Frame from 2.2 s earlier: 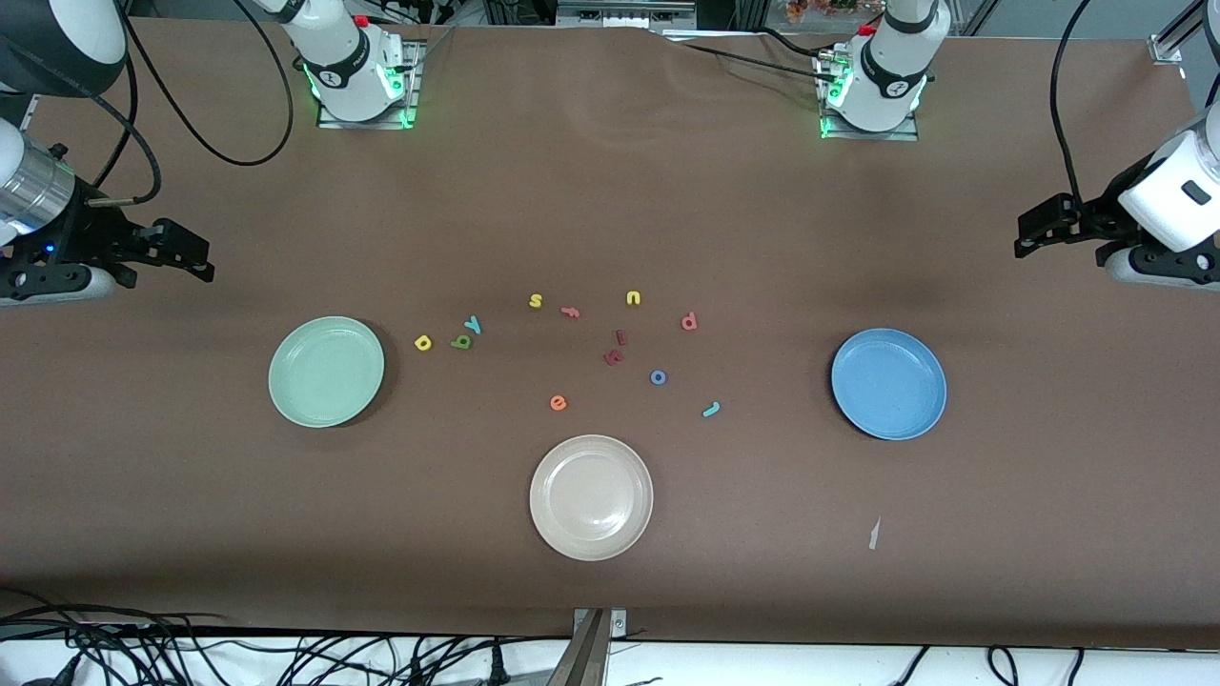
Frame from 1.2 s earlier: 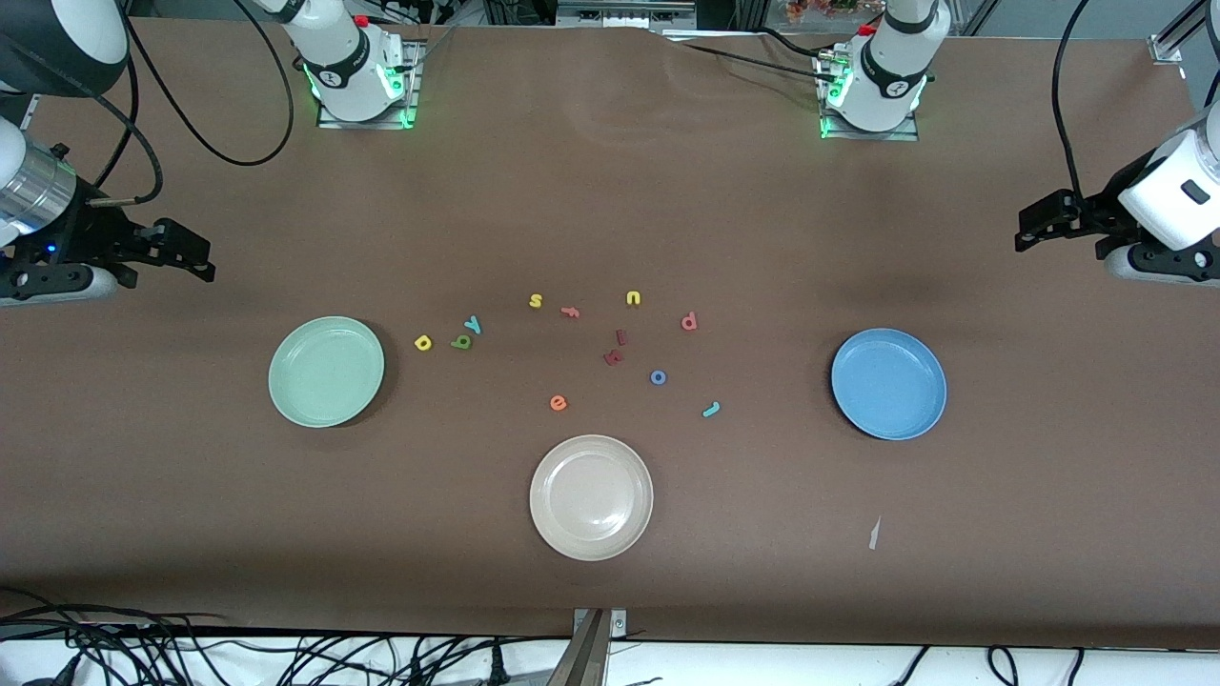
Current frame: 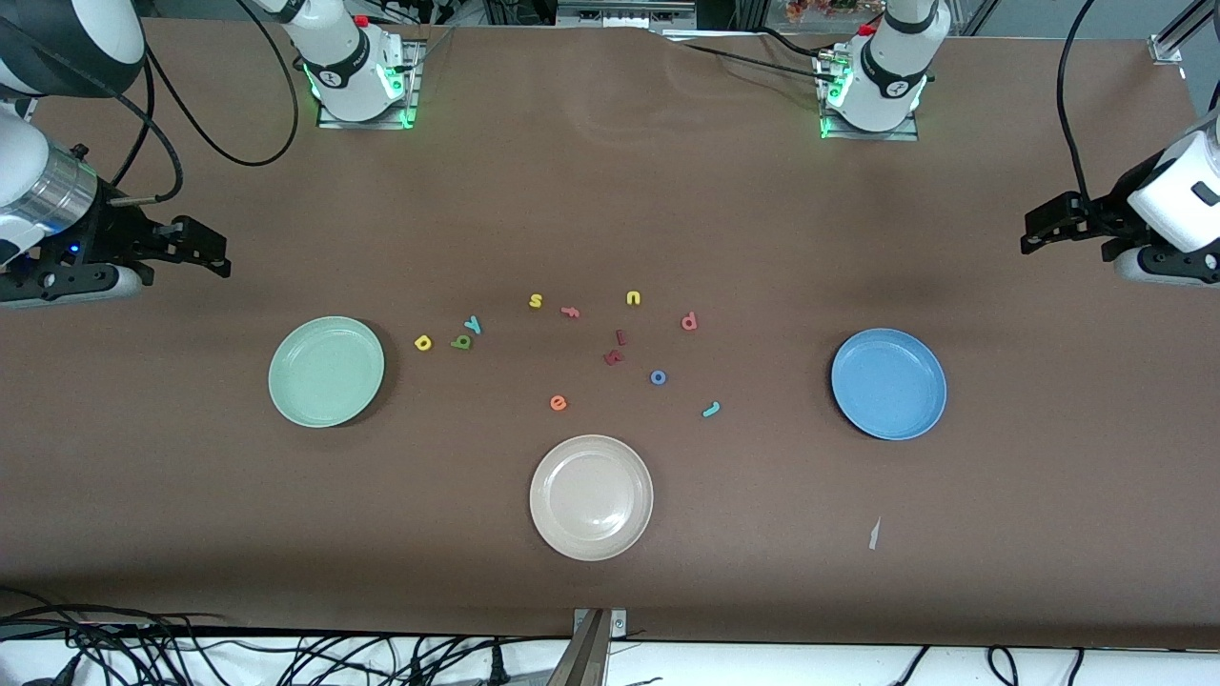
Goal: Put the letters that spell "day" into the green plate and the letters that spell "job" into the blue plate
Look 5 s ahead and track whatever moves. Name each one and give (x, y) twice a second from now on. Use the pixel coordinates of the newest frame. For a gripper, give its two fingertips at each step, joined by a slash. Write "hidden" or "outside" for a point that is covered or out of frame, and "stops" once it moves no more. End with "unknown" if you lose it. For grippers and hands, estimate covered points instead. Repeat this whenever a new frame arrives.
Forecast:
robot's left gripper: (1024, 247)/(1099, 253) (1023, 251)/(1098, 258) (1028, 254)/(1103, 260) (1028, 255)/(1102, 261) (1028, 255)/(1103, 261) (1028, 255)/(1103, 261) (1023, 255)/(1097, 261) (948, 252)/(1017, 266) (823, 274)/(884, 296) (716, 301)/(773, 303) (675, 313)/(726, 310)
robot's right gripper: (156, 279)/(225, 271) (157, 276)/(226, 269) (157, 272)/(226, 265) (156, 269)/(225, 263) (156, 269)/(225, 262) (156, 269)/(225, 262) (156, 269)/(225, 262) (163, 273)/(231, 266) (224, 290)/(290, 290) (302, 317)/(362, 328) (351, 335)/(402, 357)

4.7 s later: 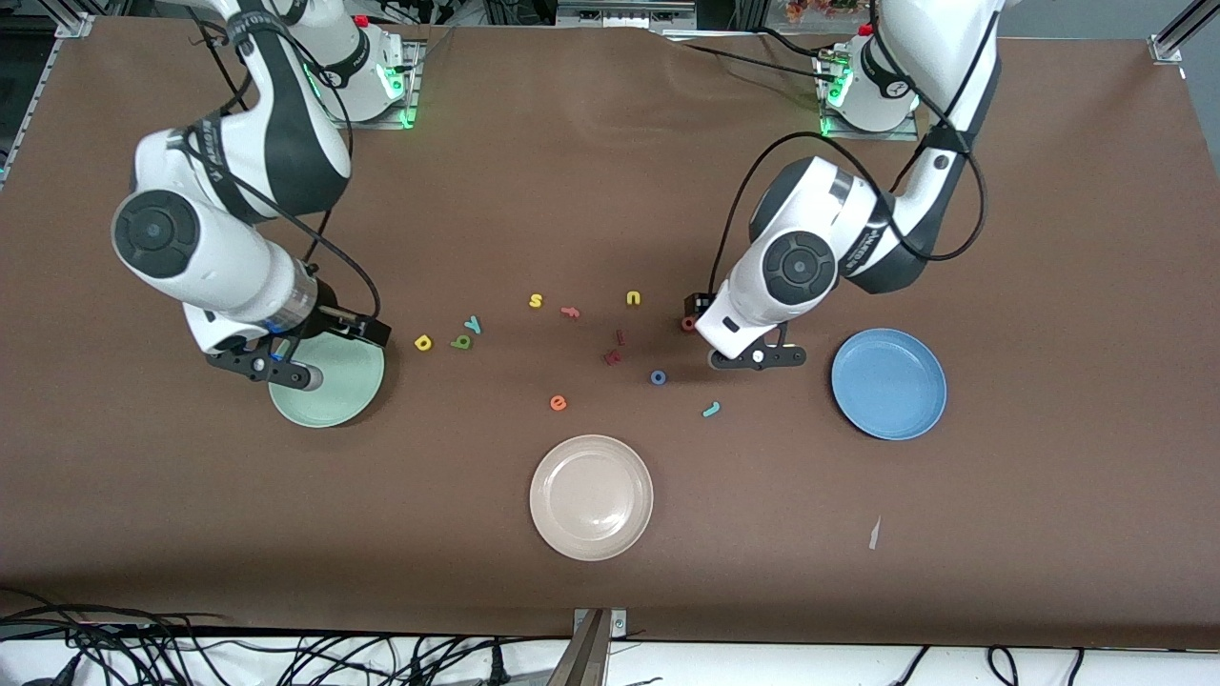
yellow letter d: (423, 343) hidden hidden hidden hidden (423, 343) (423, 343) (423, 343) (423, 343) (385, 340) (354, 347)
robot's left gripper: (702, 311)/(757, 308) (663, 310)/(712, 308) (664, 310)/(711, 308) (668, 317)/(713, 315) (670, 323)/(712, 322) (678, 322)/(705, 321) (685, 323)/(700, 323) (694, 325)/(709, 325) (766, 349)/(782, 353) (852, 372)/(867, 380) (855, 377)/(888, 403)
robot's right gripper: (322, 324)/(379, 340) (363, 340)/(412, 364) (385, 340)/(427, 361) (393, 334)/(432, 356) (399, 334)/(437, 354) (405, 331)/(438, 349) (409, 333)/(436, 348) (413, 336)/(433, 346) (417, 339)/(429, 345) (389, 331)/(402, 338) (320, 337)/(336, 341)

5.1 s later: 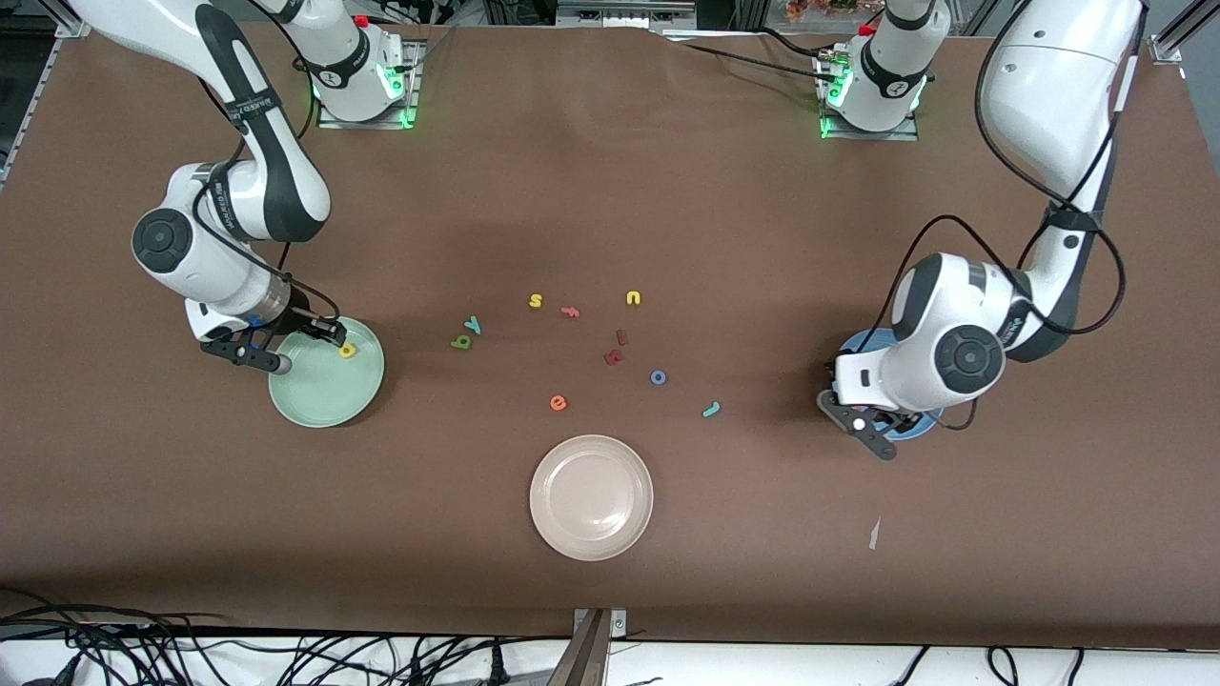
green letter a: (461, 341) (461, 341) (461, 341) hidden hidden hidden hidden hidden hidden (318, 362) (326, 368)
robot's left gripper: (839, 378)/(879, 413) (766, 383)/(795, 429) (716, 384)/(743, 429) (697, 386)/(722, 430) (693, 389)/(718, 432) (699, 392)/(722, 433) (703, 397)/(720, 429) (711, 413)/(714, 420) (732, 417)/(735, 423) (822, 414)/(826, 419) (903, 412)/(908, 416)
robot's right gripper: (317, 335)/(340, 342) (357, 333)/(388, 345) (418, 330)/(446, 346) (447, 339)/(475, 356) (450, 339)/(475, 354) (453, 339)/(471, 350) (456, 341)/(469, 348) (442, 342)/(455, 349) (340, 347)/(355, 351) (303, 354)/(330, 360) (356, 346)/(384, 356)

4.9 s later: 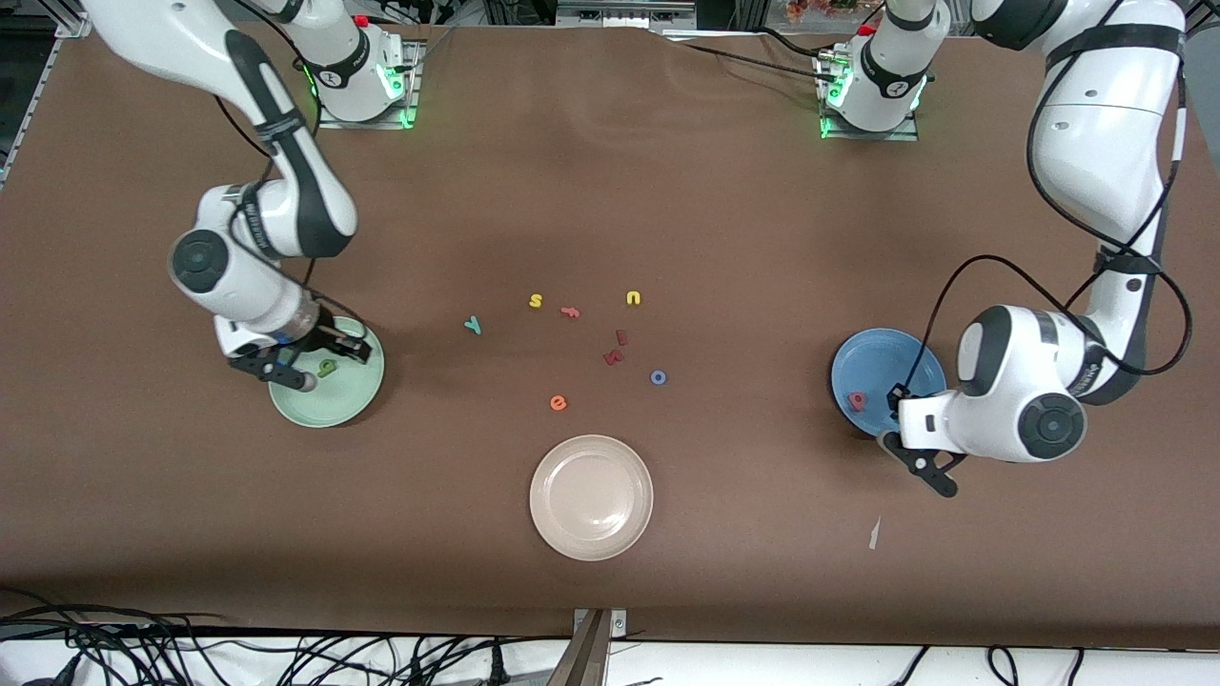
robot's left gripper: (896, 413)/(902, 418) (871, 391)/(899, 406) (760, 373)/(810, 378) (666, 372)/(716, 367) (643, 374)/(692, 368) (641, 374)/(689, 368) (641, 371)/(684, 366) (645, 373)/(681, 369) (645, 375)/(679, 371) stops
robot's right gripper: (338, 349)/(366, 359) (427, 324)/(453, 338) (454, 322)/(478, 337) (466, 319)/(489, 334) (468, 319)/(490, 334) (468, 320)/(489, 333) (469, 322)/(486, 333) (470, 323)/(485, 332) (418, 332)/(435, 340) (330, 340)/(349, 345) (321, 350)/(340, 355)

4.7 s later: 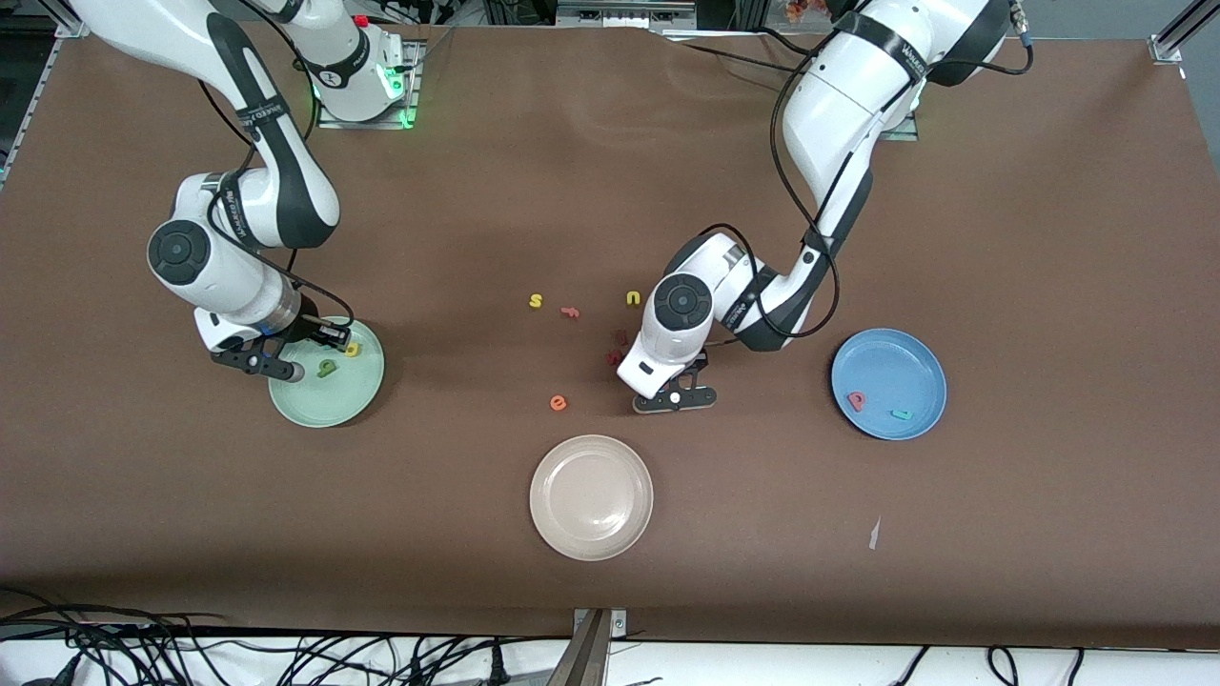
robot's left gripper: (644, 376)/(674, 373) (648, 376)/(671, 374) (652, 376)/(667, 375) (660, 381)/(674, 381) (732, 392)/(748, 393) (819, 386)/(835, 391) (864, 385)/(879, 392) (868, 386)/(882, 395) (874, 385)/(893, 399) (876, 388)/(928, 417) (905, 391)/(966, 406)
robot's right gripper: (325, 342)/(343, 347) (324, 356)/(343, 361) (317, 368)/(351, 377) (298, 359)/(346, 372) (272, 317)/(326, 327) (183, 266)/(255, 262) (148, 270)/(221, 263) (156, 264)/(228, 257) (167, 270)/(240, 261) (154, 271)/(229, 262) (153, 271)/(228, 262)

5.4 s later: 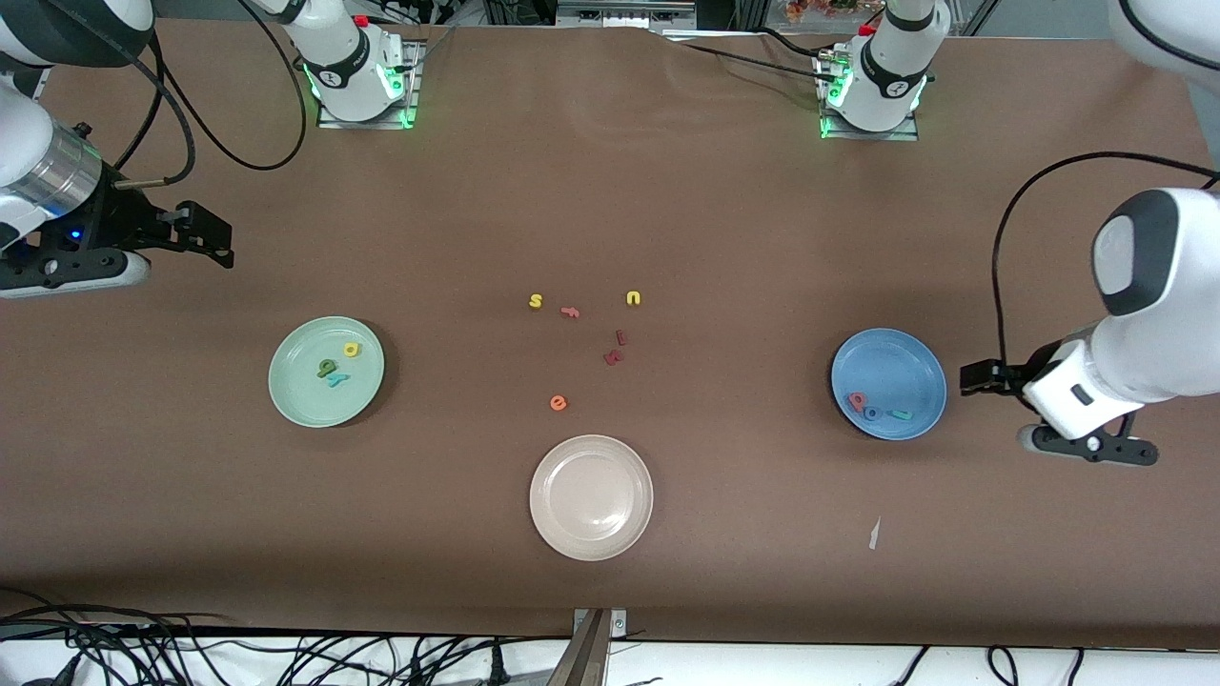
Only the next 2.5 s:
robot's left gripper: (963, 388)/(1030, 398) (981, 365)/(1052, 371) (1023, 316)/(1102, 319) (1035, 258)/(1117, 261) (1040, 256)/(1118, 258) (1048, 246)/(1127, 248)

